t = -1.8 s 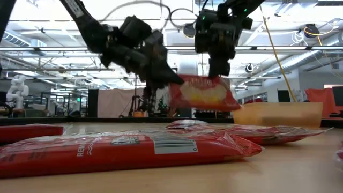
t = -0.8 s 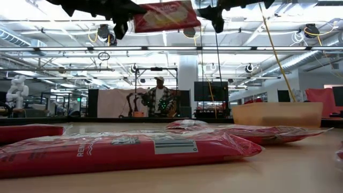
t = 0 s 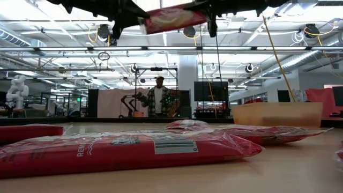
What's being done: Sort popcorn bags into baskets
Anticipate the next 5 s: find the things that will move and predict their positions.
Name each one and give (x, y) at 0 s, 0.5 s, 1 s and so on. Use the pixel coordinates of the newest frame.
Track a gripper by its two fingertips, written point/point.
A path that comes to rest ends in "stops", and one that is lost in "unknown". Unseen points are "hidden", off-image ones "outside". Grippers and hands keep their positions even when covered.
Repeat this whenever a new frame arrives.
red popcorn bag: (174, 18) (205, 45) (236, 71) (250, 86) (253, 94) (256, 98) hidden hidden hidden hidden hidden
robot's left gripper: (149, 22)/(149, 17) (140, 42)/(147, 30) (138, 46)/(143, 37) (138, 46)/(143, 38) (139, 45)/(143, 37) (139, 44)/(144, 36) (140, 44)/(144, 34) (135, 49)/(140, 41) (134, 75)/(139, 67) (166, 94)/(172, 86) (167, 124)/(178, 122)
robot's right gripper: (185, 10)/(185, 11) (214, 37)/(214, 37) (241, 61)/(241, 61) (253, 78)/(253, 78) (253, 87)/(254, 88) (252, 90)/(258, 91) (252, 88)/(260, 88) (248, 70)/(256, 71) (224, 46)/(230, 53) (219, 34)/(224, 43) (221, 34)/(225, 43)

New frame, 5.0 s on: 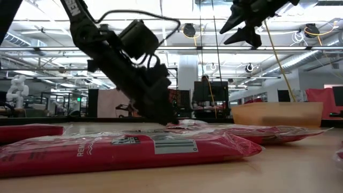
red popcorn bag: (189, 126) (188, 114) (188, 103) (187, 93) (184, 89) (183, 90) (195, 79) (206, 48) (187, 8) hidden hidden
robot's left gripper: (167, 124)/(178, 122) (174, 130)/(178, 129) (185, 96)/(185, 96) (179, 60)/(179, 60) (176, 50)/(176, 50) (176, 57)/(177, 53) (175, 63)/(181, 45) (171, 41)/(174, 23) (159, 15)/outside outside outside
robot's right gripper: (221, 34)/(225, 43) (222, 34)/(225, 43) (224, 35)/(226, 44) (205, 42)/(207, 53) (189, 63)/(191, 71) (190, 75)/(191, 75) (200, 66)/(200, 66) (213, 36)/(213, 37) outside outside outside

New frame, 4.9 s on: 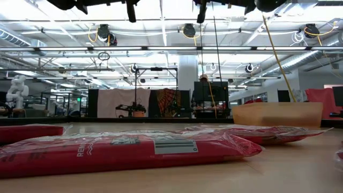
red popcorn bag: hidden (158, 1) (157, 3) (172, 12) (188, 21) (218, 37) (251, 55) (267, 77) (266, 87) (275, 90) (283, 98)
robot's left gripper: outside outside (146, 2)/(146, 0) (152, 2)/outside (153, 13)/(153, 3) (145, 38)/(148, 22) (141, 44)/(144, 33) (139, 46)/(142, 36) (139, 38)/(142, 26) (139, 35)/(141, 23) (139, 35)/(141, 23)
robot's right gripper: outside outside outside/(188, 7) outside/(180, 6) (185, 7)/(185, 10) (216, 29)/(216, 29) (246, 47)/(247, 47) (262, 69)/(262, 70) (262, 79)/(263, 80) (270, 83)/(271, 83) (273, 84)/(283, 86)

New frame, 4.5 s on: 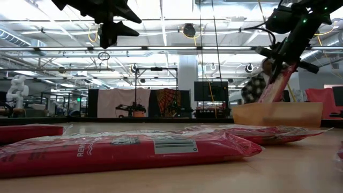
red popcorn bag: (275, 90) (283, 98) hidden hidden hidden hidden hidden hidden hidden hidden hidden
red popcorn bag: (26, 133) (26, 133) (26, 133) (26, 133) (26, 133) (26, 133) (26, 133) (44, 130) (75, 111) (116, 76) (147, 40)
robot's left gripper: (139, 35)/(141, 23) (139, 35)/(141, 23) (132, 45)/(134, 33) (84, 70)/(88, 61) outside outside outside outside (30, 92)/(30, 92) (105, 42)/(105, 42) (134, 9)/(134, 9)
robot's right gripper: (270, 83)/(271, 83) (273, 84)/(283, 86) (268, 81)/(282, 84) (233, 53)/(240, 63) (230, 43)/(236, 56) (230, 40)/(235, 53) (230, 39)/(235, 53) (226, 39)/(232, 52) (214, 31)/(218, 46) (202, 26)/(203, 44) (188, 23)/(185, 46)

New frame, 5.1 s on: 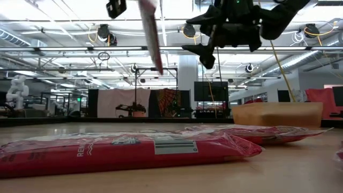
red popcorn bag: (151, 33) (177, 15) (176, 13) (169, 17) (169, 20) (178, 32) (214, 61) (238, 76) (253, 84) (258, 91) (258, 95)
robot's left gripper: outside outside outside outside (127, 1)/(127, 1) (120, 28)/(123, 21) (113, 51)/(120, 45) (116, 69)/(123, 62) (120, 70)/(127, 63) (123, 69)/(129, 62) (123, 68)/(129, 62)
robot's right gripper: (188, 23)/(184, 46) (190, 23)/(182, 45) (182, 25)/(174, 46) (169, 12)/(160, 32) (167, 13)/(166, 14) (176, 26)/(176, 27) (212, 49)/(212, 49) (239, 70)/(239, 70) (249, 79)/(249, 79) (253, 84)/(253, 85) (252, 91)/(256, 92)

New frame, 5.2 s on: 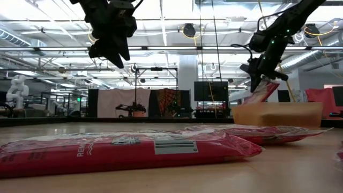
red popcorn bag with barcode: (123, 153) (123, 153) (123, 153) (123, 153) (123, 153) (123, 153) (125, 153) (136, 153) (144, 148) (142, 133) (147, 113)
robot's left gripper: (123, 68)/(129, 61) (115, 70)/(119, 62) (112, 71)/(115, 65) (112, 73)/(116, 68) (112, 73)/(117, 68) (96, 66)/(92, 48) (37, 136)/outside (59, 144)/(18, 147) (93, 147)/(92, 147) (114, 112)/(114, 112) (134, 80)/(134, 80)
robot's right gripper: (251, 92)/(257, 93) (248, 85)/(256, 86) (252, 90)/(260, 92) (264, 108)/(271, 109) (258, 106)/(264, 108) (243, 67)/(248, 73) (240, 58)/(244, 65) (234, 51)/(238, 59) (232, 53)/(237, 60) (212, 23)/(214, 33) (178, 26)/(180, 37)

